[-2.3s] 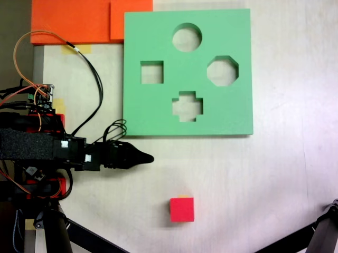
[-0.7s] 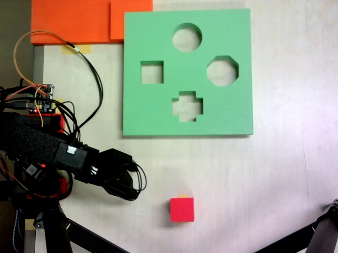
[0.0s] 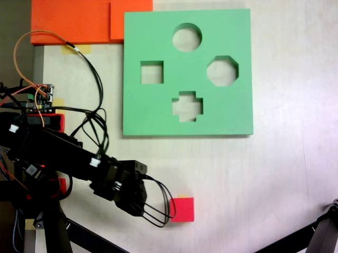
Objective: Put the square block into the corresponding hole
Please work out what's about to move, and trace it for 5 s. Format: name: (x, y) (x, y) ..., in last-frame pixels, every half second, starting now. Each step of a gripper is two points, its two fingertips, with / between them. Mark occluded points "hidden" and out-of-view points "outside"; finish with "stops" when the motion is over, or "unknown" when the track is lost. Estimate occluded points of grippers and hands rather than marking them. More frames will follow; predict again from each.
red square block: (182, 210) (182, 210) (182, 210) hidden hidden (168, 163) (147, 107) (144, 81) (150, 75) (151, 73) (151, 71)
gripper: (144, 198)/(123, 172) (178, 219)/(140, 174) (197, 226)/(161, 183) (186, 218)/(162, 187) (173, 207)/(158, 187) (173, 199)/(154, 179) (147, 115)/(121, 109) (149, 95)/(123, 91) (157, 88)/(131, 85) (158, 83)/(133, 79) (159, 82)/(134, 78)

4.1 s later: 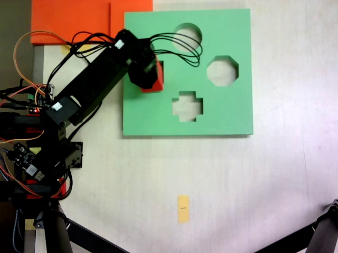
gripper: (157, 88)/(132, 84) (158, 83)/(133, 79) (159, 82)/(134, 78) (159, 79)/(134, 76) (184, 75)/(133, 68) (174, 69)/(115, 67) (141, 147)/(108, 138) (142, 152)/(106, 146) (142, 156)/(112, 151) (150, 152)/(127, 151) (150, 154)/(126, 150)

